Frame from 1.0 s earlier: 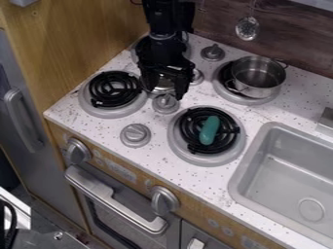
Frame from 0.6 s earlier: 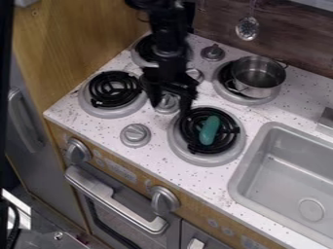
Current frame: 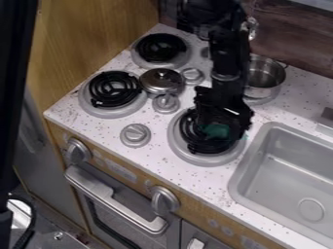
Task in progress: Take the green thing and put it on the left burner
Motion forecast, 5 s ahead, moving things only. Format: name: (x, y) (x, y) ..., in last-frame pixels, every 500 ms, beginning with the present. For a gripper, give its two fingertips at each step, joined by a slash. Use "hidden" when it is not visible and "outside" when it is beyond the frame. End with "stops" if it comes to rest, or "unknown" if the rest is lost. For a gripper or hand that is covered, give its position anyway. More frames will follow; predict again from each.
green toy cucumber: (214, 129) (213, 128) (212, 128) (213, 127) (208, 123) (217, 125) (219, 126) (219, 126) (219, 127) (219, 127) (183, 117)
black robot gripper: (202, 130)/(233, 144) (206, 128)/(235, 143) (202, 123)/(232, 139) (204, 121)/(233, 134) (192, 133)/(212, 148) (182, 137)/(200, 153) (177, 120)/(206, 132) (190, 121)/(226, 128) (202, 137)/(238, 142) (209, 136)/(228, 139) (174, 127)/(191, 130)

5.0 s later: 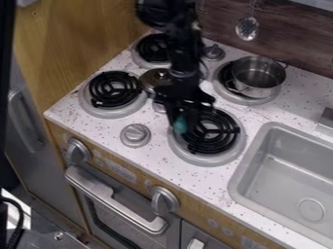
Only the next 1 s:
green toy cucumber: (183, 117) (141, 87) (120, 81)
black robot gripper: (174, 127)/(191, 130) (130, 96)/(147, 101) (108, 90)/(126, 94)

